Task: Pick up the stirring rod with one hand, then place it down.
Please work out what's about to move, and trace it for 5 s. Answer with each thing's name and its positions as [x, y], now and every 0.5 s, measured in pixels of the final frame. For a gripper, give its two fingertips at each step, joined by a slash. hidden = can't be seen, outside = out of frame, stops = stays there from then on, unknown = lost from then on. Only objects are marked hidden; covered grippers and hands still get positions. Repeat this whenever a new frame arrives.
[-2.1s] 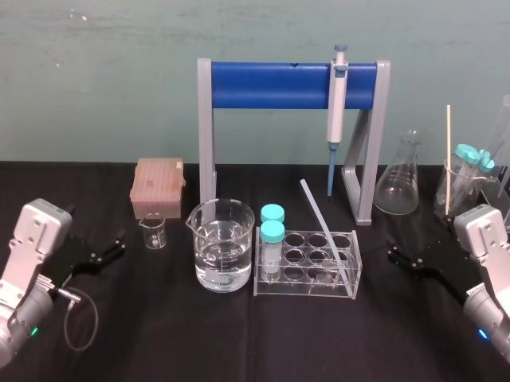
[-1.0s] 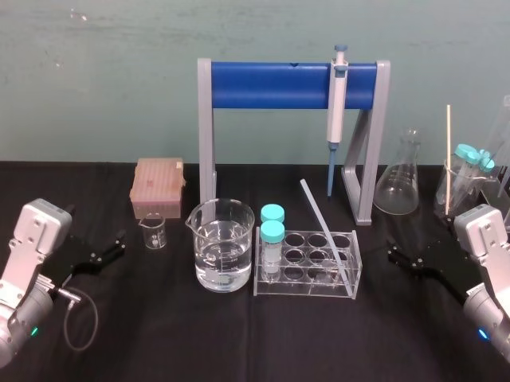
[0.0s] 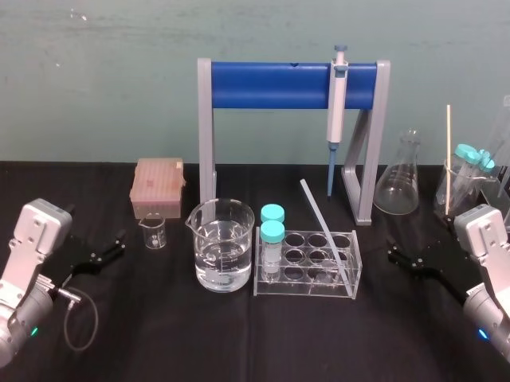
white stirring rod: [328, 238] [328, 238] [328, 238] [328, 238] [328, 238] [328, 238] [328, 238] [327, 238] [327, 237] [330, 213] [339, 155]
robot's right gripper: [387, 238]/[431, 216] [389, 232]/[433, 210] [339, 200]/[380, 170] [299, 201]/[334, 171] [286, 212]/[318, 190] [285, 215]/[316, 194] [286, 213]/[313, 195] [294, 208]/[307, 199] [301, 206]/[304, 204] [306, 190]/[309, 187] [321, 120]/[325, 117]

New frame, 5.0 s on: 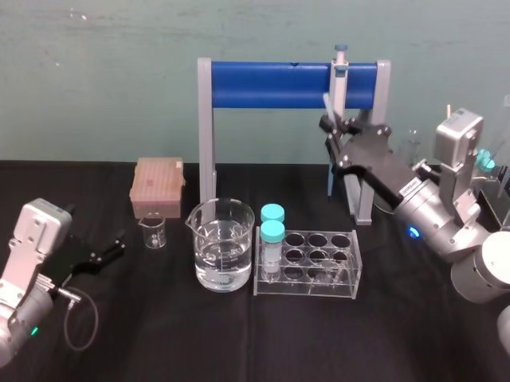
white stirring rod: [339, 155] [351, 152] [355, 164] stops
robot's right gripper: [321, 120]/[325, 117] [342, 113]/[346, 111] [342, 130]/[346, 128] stops

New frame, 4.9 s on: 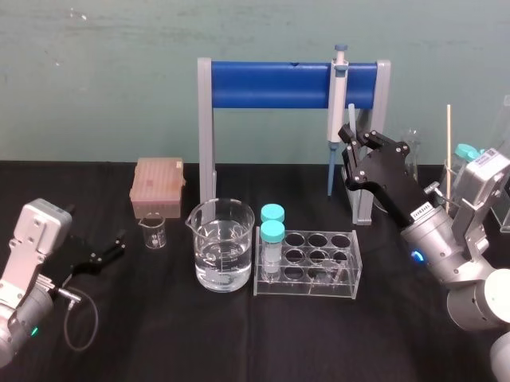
white stirring rod: [355, 164] [347, 179] [338, 191] [334, 204] [330, 218] [328, 227] [328, 231] [327, 236] stops
robot's right gripper: [341, 128]/[345, 126] [331, 145]/[335, 142] [323, 155]/[326, 153] [313, 170]/[317, 167] [311, 184]/[314, 181] [309, 195]/[312, 193] [309, 195]/[313, 192] [299, 199]/[317, 184] [293, 203]/[325, 177] [359, 139]/[401, 125] [386, 213]/[426, 208]

